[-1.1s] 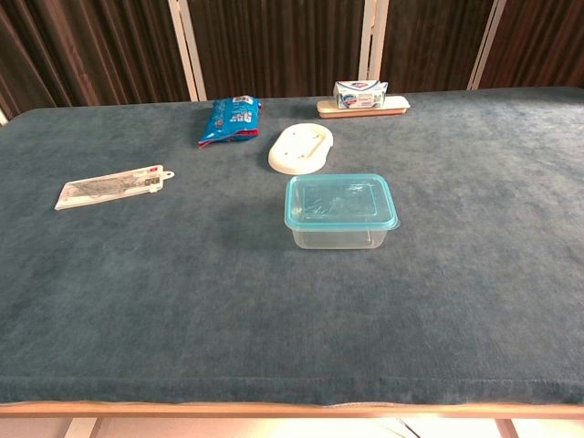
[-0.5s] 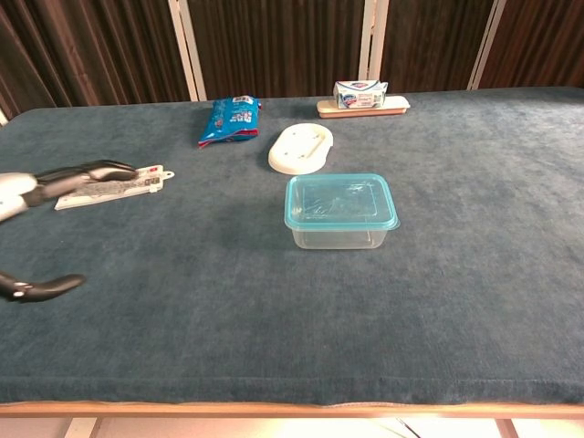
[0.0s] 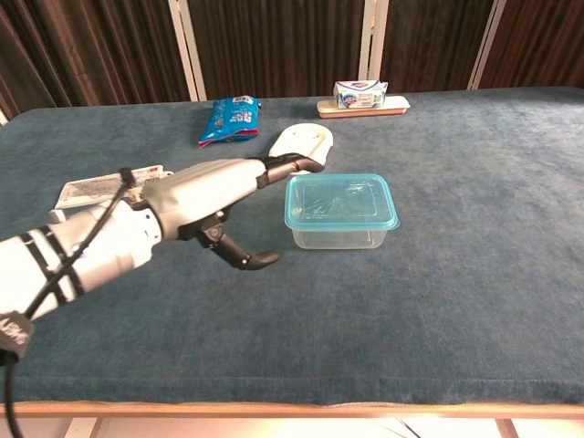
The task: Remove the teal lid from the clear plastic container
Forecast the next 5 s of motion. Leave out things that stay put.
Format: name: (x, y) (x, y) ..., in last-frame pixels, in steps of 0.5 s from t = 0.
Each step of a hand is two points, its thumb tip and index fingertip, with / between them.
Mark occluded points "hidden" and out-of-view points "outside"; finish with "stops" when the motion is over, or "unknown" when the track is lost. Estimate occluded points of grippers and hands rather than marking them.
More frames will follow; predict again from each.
teal plastic lid: (339, 201) (339, 201) (339, 200) (338, 199) (338, 199) (336, 208) (318, 228) (313, 237) (318, 245) stops
clear plastic container: (339, 214) (339, 214) (339, 214) (337, 212) (337, 213) (335, 221) (318, 243) (313, 252) (318, 259) stops
left robot hand: (279, 255)/(323, 168) (314, 240)/(344, 167) (319, 233)/(346, 164) (319, 233)/(346, 170) (318, 234)/(344, 173) (314, 242)/(343, 175) (295, 266)/(327, 192) (290, 277)/(320, 199) (296, 286)/(324, 205) stops
right robot hand: outside outside outside outside outside outside (560, 251)/(486, 165) (449, 270)/(406, 216) (386, 281)/(359, 240) (374, 287)/(349, 247) (368, 284)/(344, 243)

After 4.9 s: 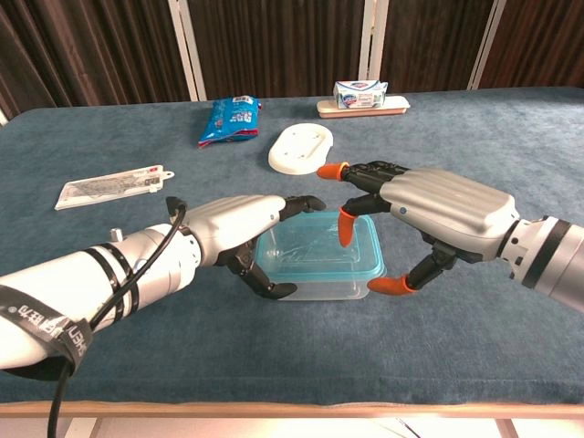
teal plastic lid: (318, 245) (318, 245) (318, 243) (319, 240) (333, 236) (332, 227) (336, 222) (349, 197) (414, 150) (480, 199) (466, 231)
clear plastic container: (318, 259) (318, 260) (318, 259) (316, 257) (329, 258) (334, 260) (350, 264) (387, 303) stops
left robot hand: (296, 287)/(325, 207) (296, 289)/(326, 208) (295, 290)/(325, 209) (293, 289)/(322, 209) (290, 299)/(328, 218) (286, 303)/(327, 222) (276, 295)/(318, 210) (258, 256)/(297, 173) (206, 207)/(242, 121) (99, 181)/(124, 102) (51, 190)/(78, 109)
right robot hand: (369, 285)/(345, 245) (365, 279)/(342, 238) (364, 275)/(344, 235) (364, 262)/(349, 224) (366, 244)/(353, 222) (357, 227)/(351, 218) (360, 211)/(354, 203) (368, 175)/(362, 176) (432, 125)/(425, 128) (504, 173)/(492, 161) (516, 206)/(480, 125)

